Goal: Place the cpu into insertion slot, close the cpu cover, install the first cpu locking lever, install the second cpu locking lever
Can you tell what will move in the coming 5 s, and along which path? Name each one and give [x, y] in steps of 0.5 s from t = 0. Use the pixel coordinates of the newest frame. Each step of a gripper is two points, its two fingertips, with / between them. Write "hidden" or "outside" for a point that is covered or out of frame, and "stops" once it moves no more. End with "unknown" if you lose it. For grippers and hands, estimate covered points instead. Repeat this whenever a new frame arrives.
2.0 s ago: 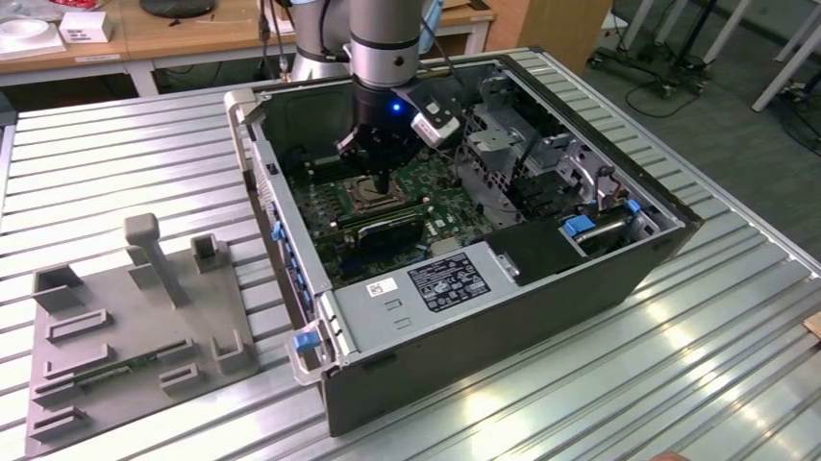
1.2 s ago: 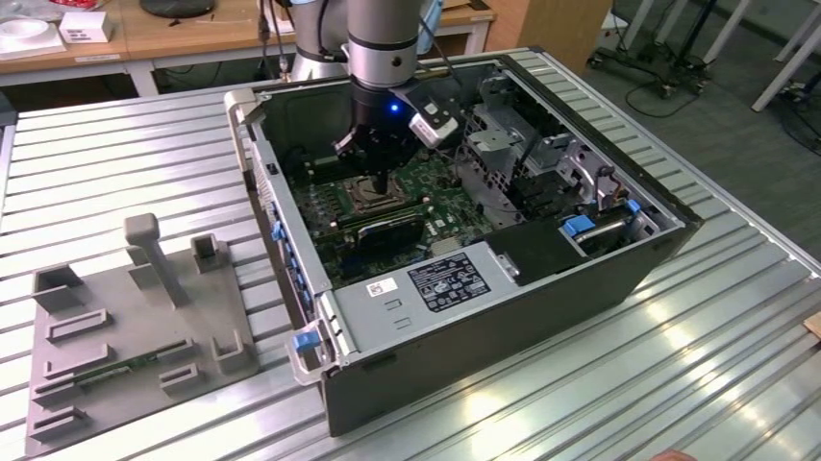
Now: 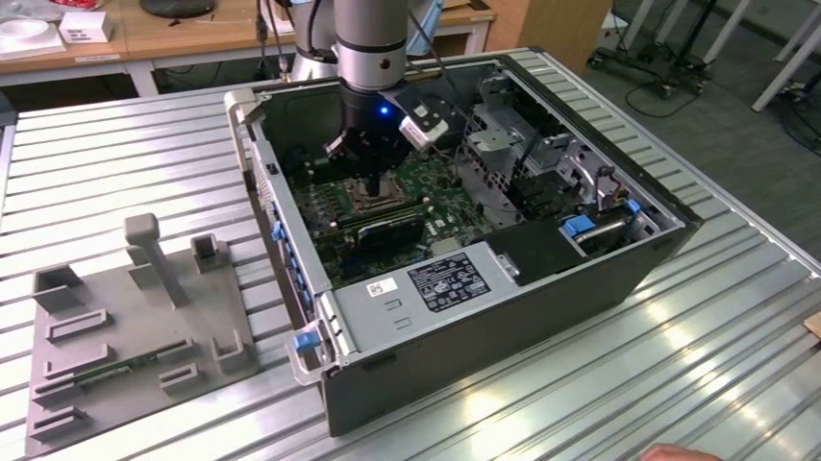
gripper: [374, 196]/[374, 197] [374, 198]/[373, 198] [370, 201]/[370, 201] [367, 203]/[367, 203] [367, 204]/[366, 204] [366, 205]/[365, 206] [366, 206]/[365, 206] stops

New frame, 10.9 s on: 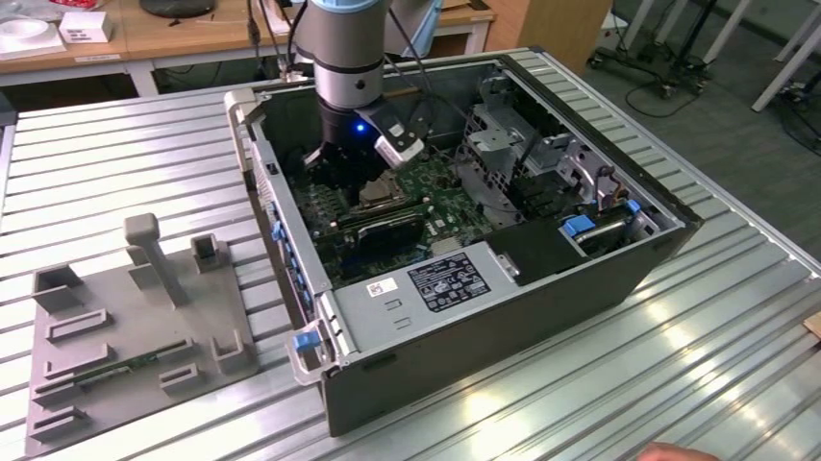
gripper: [355, 205]/[355, 205] [355, 205]/[355, 205] [358, 205]/[357, 205] [366, 203]/[365, 203] [374, 200]/[373, 200] [382, 198]/[381, 198] [384, 195]/[383, 195] [382, 192]/[381, 192] stops

